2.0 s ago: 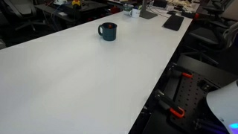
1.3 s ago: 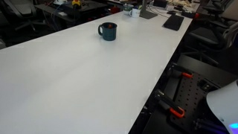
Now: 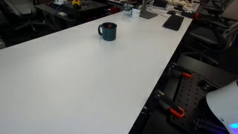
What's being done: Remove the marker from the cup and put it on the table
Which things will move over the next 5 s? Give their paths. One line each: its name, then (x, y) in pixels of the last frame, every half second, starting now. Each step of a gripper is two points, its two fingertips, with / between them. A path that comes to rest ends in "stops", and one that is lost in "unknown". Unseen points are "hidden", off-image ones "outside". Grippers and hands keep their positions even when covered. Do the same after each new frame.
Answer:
gripper: outside outside outside outside outside outside outside outside (106, 2)/(90, 0) (108, 19)/(95, 19) (108, 24)/(98, 24)

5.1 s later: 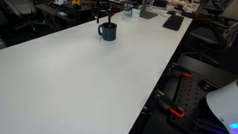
orange and white marker: (108, 31) (108, 31) (108, 31) (108, 31) (108, 32) (108, 32) (102, 29) (91, 24) (80, 19) (81, 26) (86, 35)
gripper: (109, 23)/(99, 23) (110, 22)/(101, 21) (111, 25)/(102, 25) (114, 26)/(106, 25) (113, 30)/(106, 29) (110, 33)/(107, 33) (108, 27)/(105, 27) (101, 13)/(98, 13) (82, 14)/(79, 14) (84, 30)/(82, 30) (89, 38)/(87, 38)

